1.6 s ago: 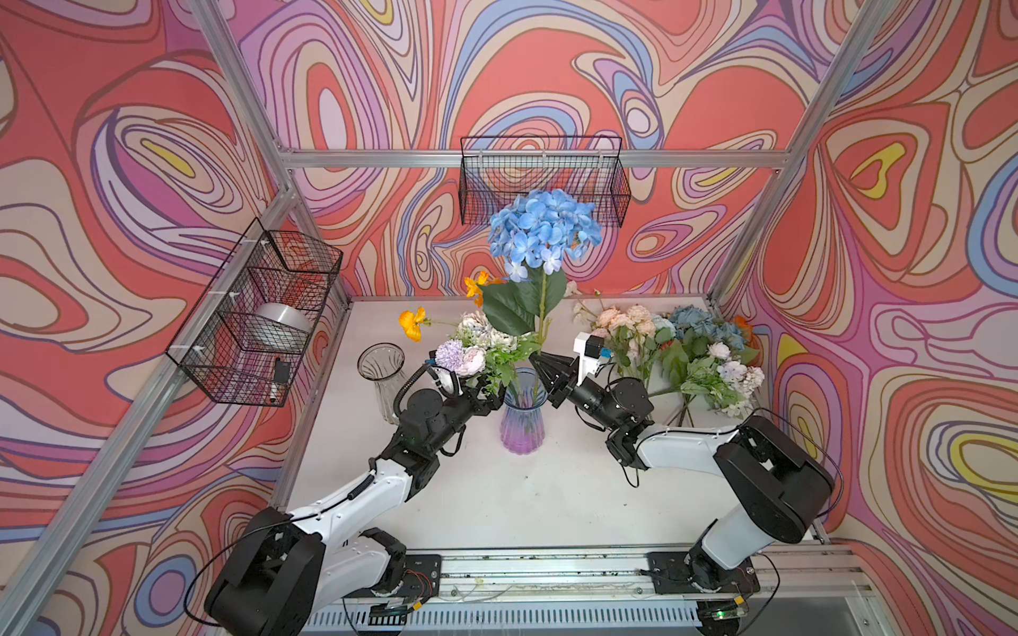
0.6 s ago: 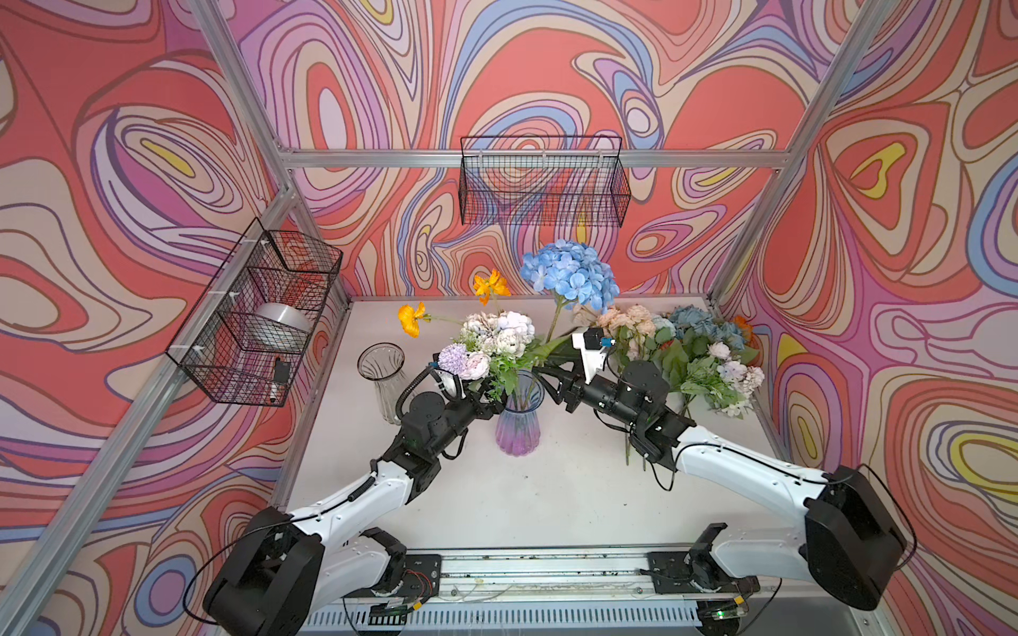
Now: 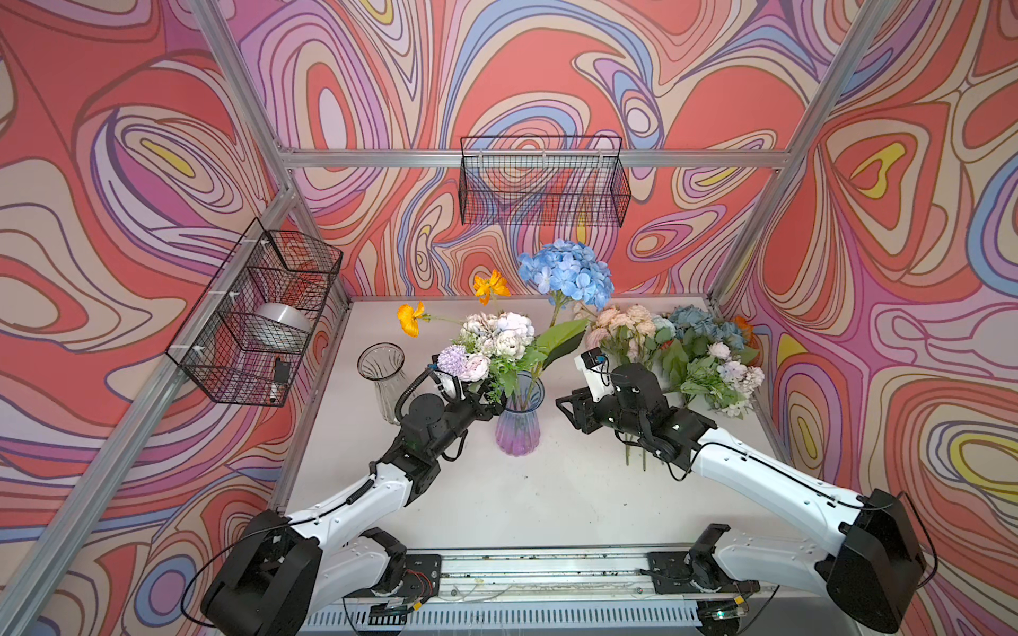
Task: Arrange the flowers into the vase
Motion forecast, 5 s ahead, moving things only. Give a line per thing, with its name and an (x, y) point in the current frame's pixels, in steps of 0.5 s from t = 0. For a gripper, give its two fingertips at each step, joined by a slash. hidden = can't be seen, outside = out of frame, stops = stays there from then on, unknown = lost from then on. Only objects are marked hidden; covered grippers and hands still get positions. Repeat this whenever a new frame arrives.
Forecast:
cream rose spray: (630, 347) (630, 347) (630, 347) (627, 342) (624, 337) (654, 296) (677, 254) (663, 211) (558, 238) (546, 257) (534, 276)
robot's right gripper: (557, 401)/(572, 394) (604, 385)/(623, 386) (616, 390)/(630, 392) (615, 383)/(617, 384) (617, 369)/(619, 370) (639, 350)/(641, 350) (665, 323)/(667, 324) (647, 317)/(649, 316) (573, 335)/(573, 333) (541, 330)/(541, 327) (530, 344)/(531, 341)

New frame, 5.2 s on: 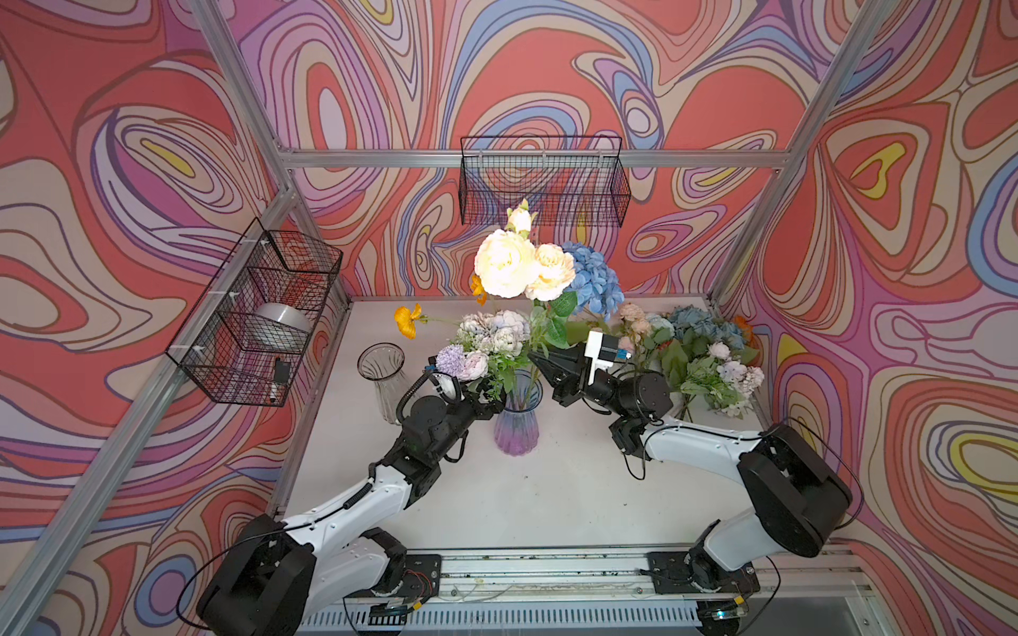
blue hydrangea stem: (571, 304) (573, 304) (574, 304) (573, 304) (573, 304) (571, 301) (546, 286) (534, 277) stops
cream rose spray: (530, 283) (531, 301) (533, 320) (533, 323) (533, 323) (535, 322) (538, 317) stops
robot's right gripper: (530, 352)/(530, 350) (529, 368)/(530, 366) (529, 384)/(533, 375) (538, 407)/(546, 391) (519, 450)/(536, 434) (519, 435)/(541, 424) (531, 421)/(555, 410) (574, 401)/(599, 394) (602, 356)/(622, 354) (613, 372)/(630, 366) (599, 380)/(614, 377)

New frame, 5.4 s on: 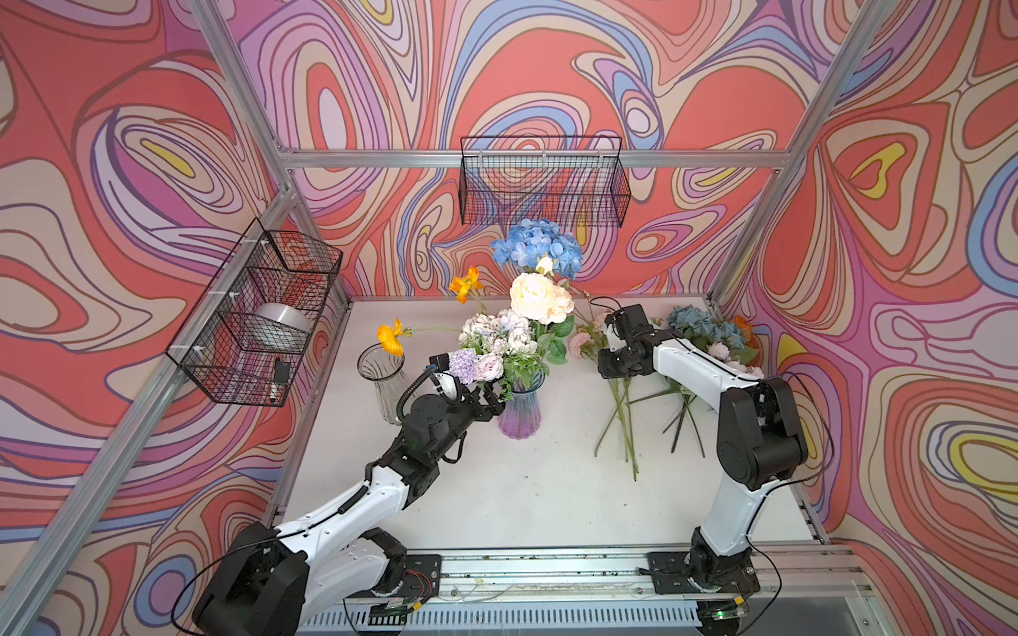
white poppy stem: (598, 339) (597, 339) (597, 339) (599, 339) (602, 337) (604, 326) (606, 311) (636, 270) (674, 223) (678, 202) (688, 223)
robot's right gripper: (599, 369)/(612, 368) (601, 371)/(610, 370) (605, 372)/(613, 370) (613, 362)/(622, 362) (613, 371)/(615, 371) (619, 353)/(621, 354) (605, 368)/(606, 368) (625, 336)/(627, 336) (659, 322)/(661, 322) (616, 297)/(617, 296) (588, 289)/(589, 286)

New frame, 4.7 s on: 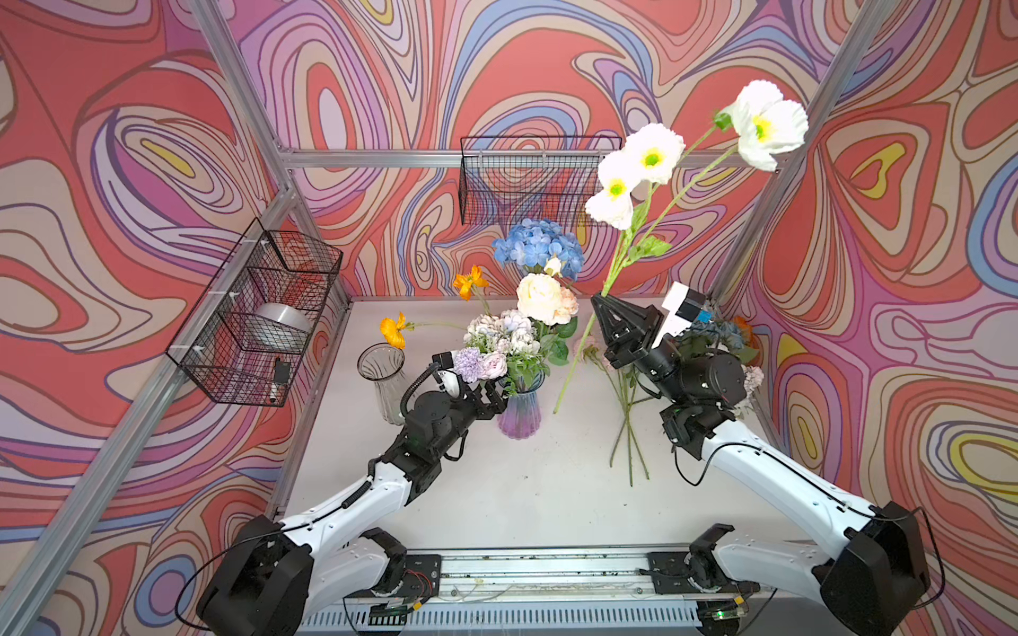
white poppy stem: (671, 199) (700, 238) (642, 254) (584, 269) (620, 316) (619, 299) stops
robot's right gripper: (595, 296)/(596, 294) (585, 290)/(587, 288) (563, 319)/(564, 317) (544, 340)/(545, 339) (540, 363)/(545, 357) (549, 391)/(560, 385) (581, 381)/(601, 378) (600, 385)/(636, 388) (599, 384)/(613, 383) (618, 394)/(631, 393) (619, 394)/(619, 394)

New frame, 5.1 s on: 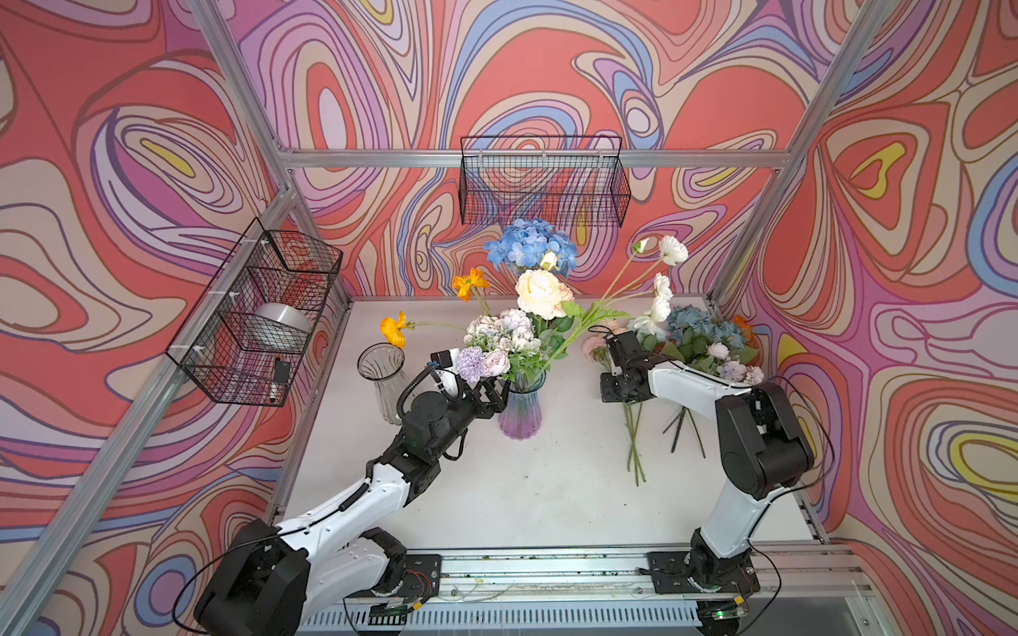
peach peony spray: (622, 363) (622, 362) (622, 361) (621, 361) (620, 361) (613, 351) (602, 334) (609, 339) (616, 350) (610, 351) (606, 352)
pink flower stem: (612, 375) (614, 375) (624, 372) (624, 372) (624, 372) (621, 365) (622, 359) (630, 359) (634, 363) (625, 367) (616, 369)
robot's right gripper: (612, 392)/(613, 392) (606, 392)/(618, 392) (617, 405)/(630, 405) (621, 407)/(634, 407) (622, 410)/(632, 409) (614, 402)/(615, 402) (605, 378)/(606, 378) (618, 347)/(619, 347) (618, 377)/(621, 379) (602, 378)/(614, 387) (602, 387)/(614, 389)

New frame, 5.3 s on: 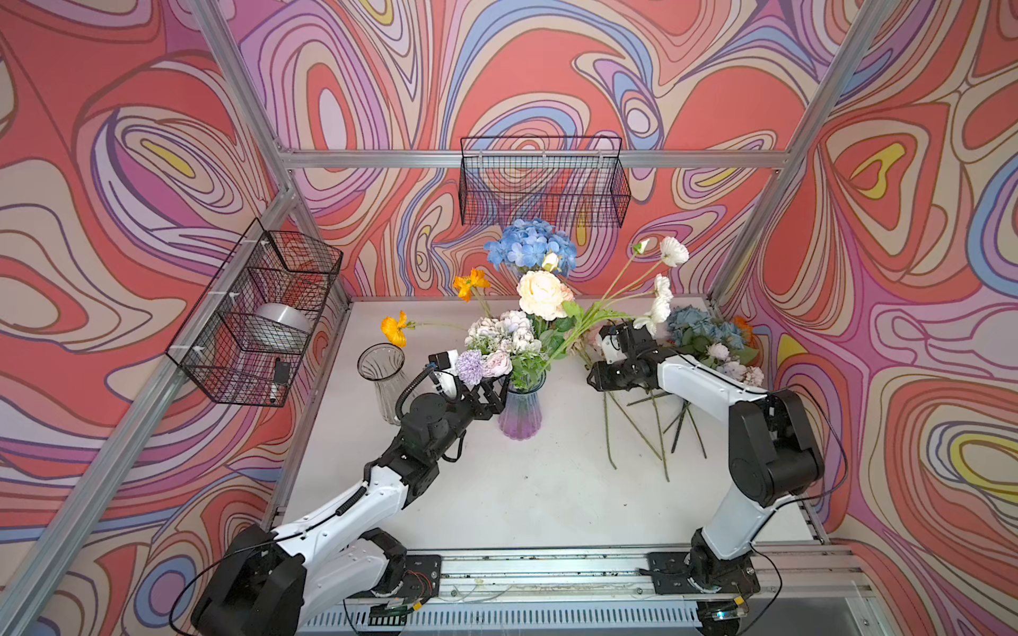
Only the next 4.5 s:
peach peony spray: (604, 353) (604, 353) (604, 353) (631, 338) (676, 304) (702, 271) (655, 256) (609, 241) (594, 258) (572, 288)
robot's right gripper: (588, 380)/(601, 380) (590, 381)/(601, 378) (594, 381)/(596, 381) (621, 361)/(623, 361) (667, 336)/(670, 337) (680, 318)/(682, 318) (639, 296)/(641, 295) (565, 301)/(566, 299) (566, 302)/(568, 299) (546, 339)/(548, 336)

